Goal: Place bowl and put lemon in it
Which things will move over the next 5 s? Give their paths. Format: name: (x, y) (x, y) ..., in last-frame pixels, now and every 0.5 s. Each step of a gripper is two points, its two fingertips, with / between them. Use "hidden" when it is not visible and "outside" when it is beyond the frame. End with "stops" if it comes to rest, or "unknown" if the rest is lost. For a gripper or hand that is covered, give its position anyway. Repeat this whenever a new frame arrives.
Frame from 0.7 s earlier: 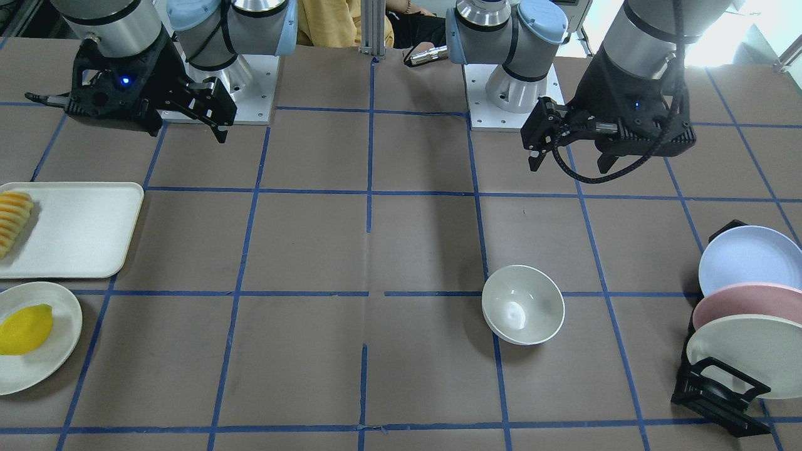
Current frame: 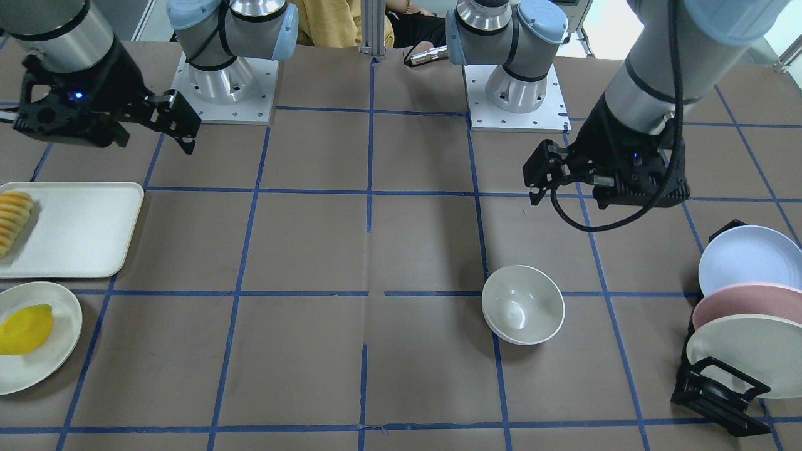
white bowl: (523, 304) (523, 304) (523, 304) (522, 304) (520, 303) (497, 300) (426, 292) (394, 290) (372, 288) stops
yellow lemon: (24, 330) (24, 330) (24, 330) (24, 330) (24, 330) (24, 330) (24, 330) (49, 304) (101, 285) (221, 288) (309, 292)
robot's left gripper: (596, 205)/(535, 201) (620, 291)/(567, 285) (593, 307)/(547, 299) (574, 317)/(538, 312) (554, 314)/(553, 313) (532, 304)/(532, 304) (444, 298)/(444, 298) (409, 293)/(409, 293) (423, 296)/(407, 295) (514, 256)/(461, 247) (581, 188)/(522, 180)
robot's right gripper: (190, 153)/(129, 146) (52, 194)/outside (12, 261)/outside (19, 312)/outside (31, 339)/outside (42, 347)/outside (40, 342)/(12, 333) (46, 310)/(13, 302) (117, 300)/(81, 294) (238, 293)/(201, 291) (350, 292)/(316, 292)

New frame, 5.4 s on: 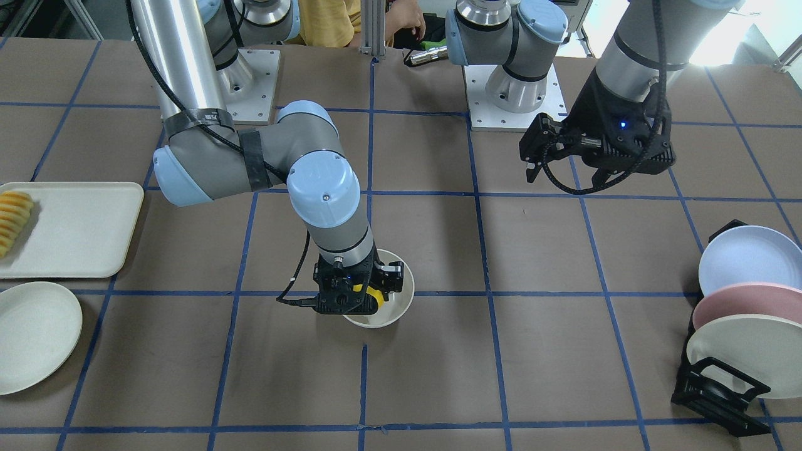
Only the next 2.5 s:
robot's left gripper: (591, 186)/(531, 180) (592, 183)/(532, 178) (594, 180)/(533, 175) (596, 173)/(535, 168) (599, 171)/(538, 165) (601, 168)/(539, 163)
robot's right gripper: (384, 296)/(352, 296) (390, 292)/(359, 293) (391, 293)/(354, 293) (380, 284)/(330, 282) (277, 235)/(220, 228) (208, 174)/(148, 164)

